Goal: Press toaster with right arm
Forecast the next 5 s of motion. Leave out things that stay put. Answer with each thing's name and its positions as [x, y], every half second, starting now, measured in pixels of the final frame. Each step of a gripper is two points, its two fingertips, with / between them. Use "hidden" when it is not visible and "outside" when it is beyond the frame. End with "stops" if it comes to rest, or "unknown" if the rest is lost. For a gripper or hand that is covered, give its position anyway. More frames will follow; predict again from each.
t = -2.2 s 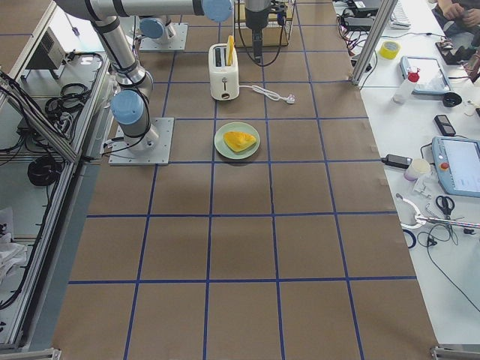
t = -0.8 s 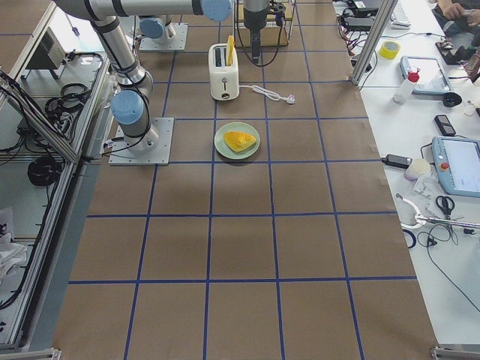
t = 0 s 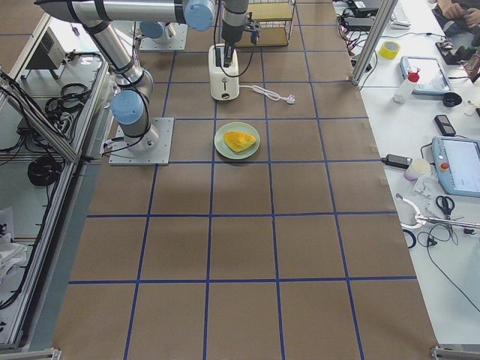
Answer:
robot gripper: [227, 67]/[227, 66] [227, 73]/[227, 72] [226, 78]/[226, 76] [226, 79]/[226, 78] [225, 81]/[225, 79] [225, 82]/[225, 81] [224, 83]/[224, 82] [224, 85]/[224, 84] [223, 87]/[223, 86] [223, 89]/[223, 88] [224, 91]/[224, 89]

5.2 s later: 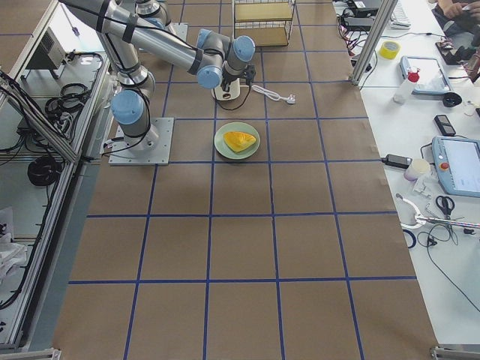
robot gripper: [224, 92]/[224, 90] [225, 94]/[225, 92] [226, 96]/[226, 95] [229, 95]/[229, 93] [237, 89]/[237, 87] [246, 81]/[246, 79] [254, 74]/[254, 72] [255, 69]/[255, 68] [255, 65]/[255, 63] [256, 63]/[256, 62] [261, 68]/[261, 66]

